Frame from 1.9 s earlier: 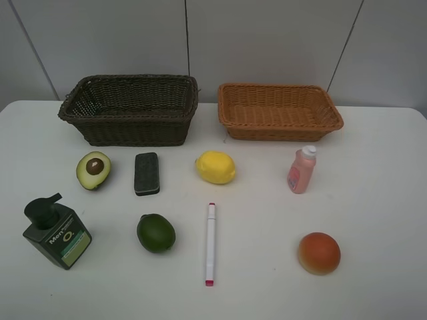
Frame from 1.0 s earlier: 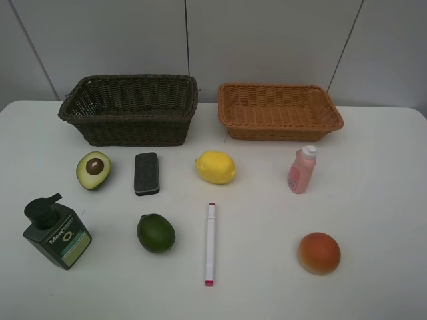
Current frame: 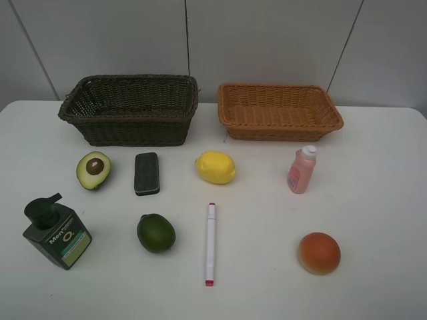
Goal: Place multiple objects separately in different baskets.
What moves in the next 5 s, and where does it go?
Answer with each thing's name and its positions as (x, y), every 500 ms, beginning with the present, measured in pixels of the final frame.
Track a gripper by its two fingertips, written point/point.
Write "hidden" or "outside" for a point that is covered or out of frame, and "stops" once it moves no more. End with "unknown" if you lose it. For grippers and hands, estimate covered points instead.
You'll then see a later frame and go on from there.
dark green pump bottle: (57, 232) (57, 232) (57, 232) (57, 232) (57, 232) (57, 232) (57, 232) (57, 231) (53, 210) (56, 112) (83, 104)
left gripper: outside outside (0, 237)/(12, 241) (11, 224)/(49, 230) (33, 226)/(68, 232) (38, 228)/(72, 237) (37, 230)/(71, 241) (38, 231)/(69, 245) (36, 206)/(62, 219) (40, 110)/(71, 120) (61, 101)/(93, 106)

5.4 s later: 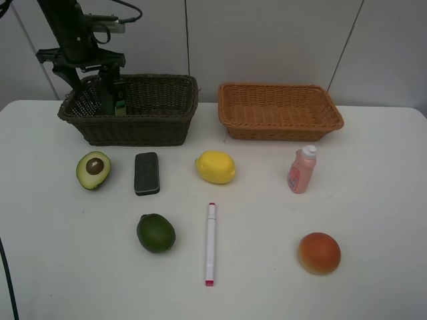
avocado half: (93, 171) (93, 171) (93, 171) (93, 171) (93, 171) (93, 171) (92, 174) (88, 168) (106, 99) (246, 83) (246, 106)
left gripper: (80, 93)/(113, 93) (81, 64)/(116, 60) (6, 127)/(40, 124) (17, 177)/(62, 177) (46, 177)/(85, 176) (68, 178)/(102, 177) (76, 181)/(109, 181) (74, 172)/(107, 172) (91, 103)/(129, 102) (234, 81)/(263, 82) (240, 93)/(273, 92)

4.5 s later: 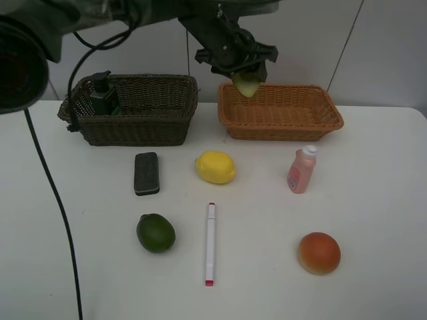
avocado half: (246, 82) (246, 105) (247, 111) stops
black rectangular eraser: (147, 174) (147, 174) (147, 174) (147, 174) (147, 174) (147, 174) (147, 174) (145, 175) (139, 147) (135, 102) (140, 99)
left gripper: (234, 80)/(263, 82) (240, 93)/(273, 92) (224, 66)/(266, 62) (136, 90)/(188, 87) (110, 160)/(161, 161) (119, 170)/(164, 171) (128, 180)/(168, 180) (131, 183)/(162, 184) (126, 154)/(154, 156) (122, 107)/(150, 108) (119, 96)/(152, 94)

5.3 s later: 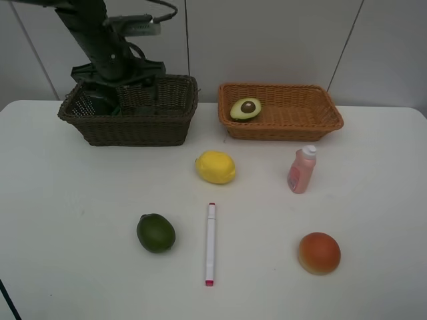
dark green lime: (156, 233) (156, 233) (156, 233) (156, 233) (156, 233) (156, 233) (156, 233) (156, 234) (153, 235) (154, 228) (157, 199)
left gripper: (114, 103)/(155, 101) (108, 176)/(162, 180) (108, 234)/(170, 240) (128, 241)/(184, 240) (126, 237)/(179, 234) (126, 234)/(178, 231) (129, 240)/(181, 235) (129, 245)/(180, 241) (130, 247)/(177, 243) (135, 243)/(175, 241) (141, 211)/(182, 212)

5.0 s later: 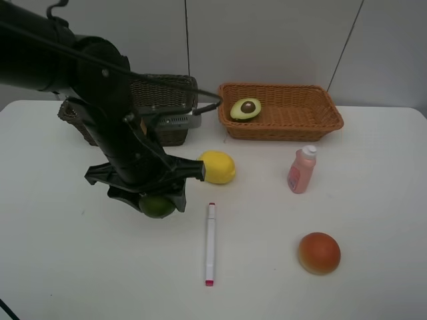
dark green lime: (157, 199) (240, 72) (272, 89) (274, 107) stops
left gripper: (141, 211)/(182, 212) (226, 77)/(262, 77) (262, 95)/(284, 96) (263, 113)/(287, 113) (254, 92)/(291, 98) (212, 103)/(252, 118) (105, 117)/(155, 127) (7, 136)/(55, 140) outside outside outside

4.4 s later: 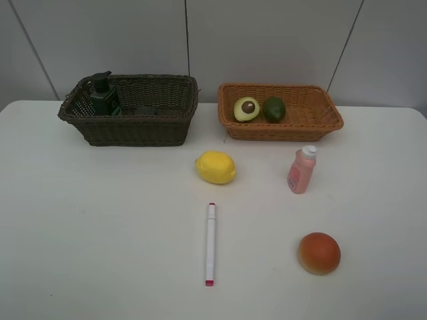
right gripper: outside outside outside outside outside outside outside outside (357, 155)/(418, 157) (313, 155)/(364, 150) (297, 163)/(341, 158)

